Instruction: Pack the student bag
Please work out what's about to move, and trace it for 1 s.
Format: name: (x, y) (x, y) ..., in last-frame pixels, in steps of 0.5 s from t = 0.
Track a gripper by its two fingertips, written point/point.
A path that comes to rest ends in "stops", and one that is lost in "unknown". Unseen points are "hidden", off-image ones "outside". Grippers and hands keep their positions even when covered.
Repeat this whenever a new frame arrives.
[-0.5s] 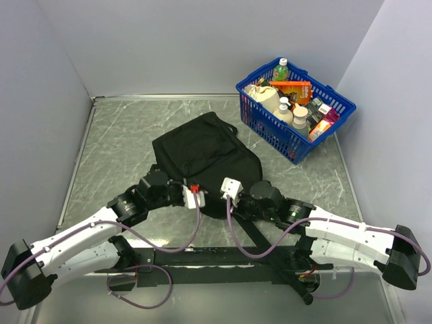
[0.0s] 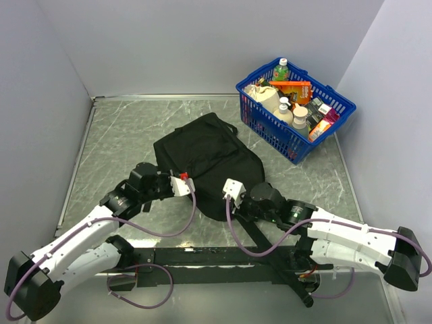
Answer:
robot's left gripper: (178, 179)/(179, 181) (180, 142)/(194, 164) (140, 132)/(161, 136)
robot's right gripper: (229, 207)/(229, 206) (219, 194)/(234, 174) (231, 167)/(249, 163)

